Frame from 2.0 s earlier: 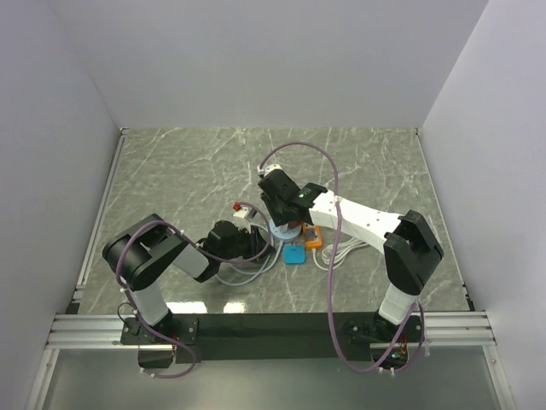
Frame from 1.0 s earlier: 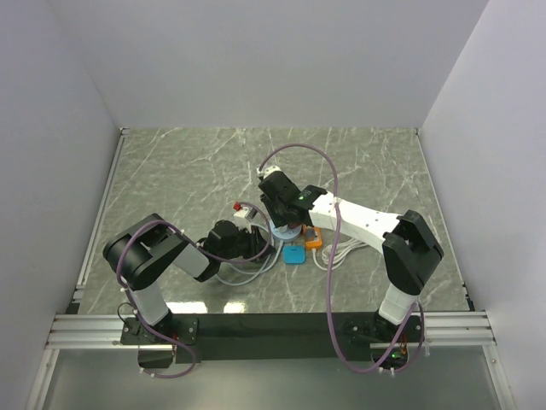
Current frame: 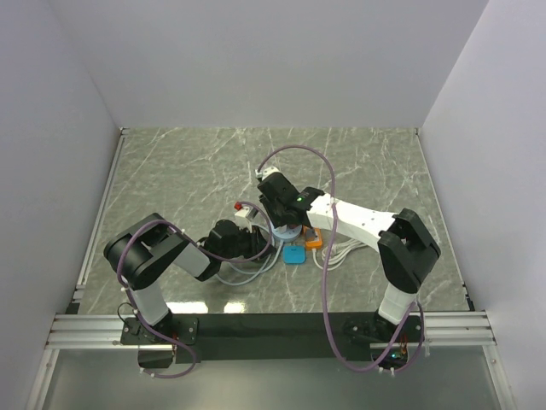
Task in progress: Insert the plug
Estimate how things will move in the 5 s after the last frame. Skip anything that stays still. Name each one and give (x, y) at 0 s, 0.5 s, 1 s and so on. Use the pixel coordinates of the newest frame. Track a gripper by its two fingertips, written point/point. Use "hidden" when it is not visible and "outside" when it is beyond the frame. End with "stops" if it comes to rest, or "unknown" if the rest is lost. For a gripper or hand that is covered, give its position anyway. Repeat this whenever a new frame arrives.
robot's left gripper: (273, 248)/(275, 249) (273, 248)/(275, 249) (273, 248)/(276, 249) (273, 248)/(276, 248) (273, 247)/(275, 248) (272, 247)/(274, 248) (271, 247)/(273, 247) (269, 247)/(271, 248) (267, 243)/(269, 243) (237, 222)/(258, 224) (192, 184)/(216, 177)
robot's right gripper: (276, 219)/(283, 215) (275, 219)/(283, 215) (276, 219)/(284, 216) (275, 220)/(283, 217) (275, 224)/(283, 221) (273, 225)/(281, 222) (268, 225)/(276, 223) (268, 224)/(276, 221) (270, 244)/(295, 234) (291, 203)/(319, 200) (344, 166)/(371, 172)

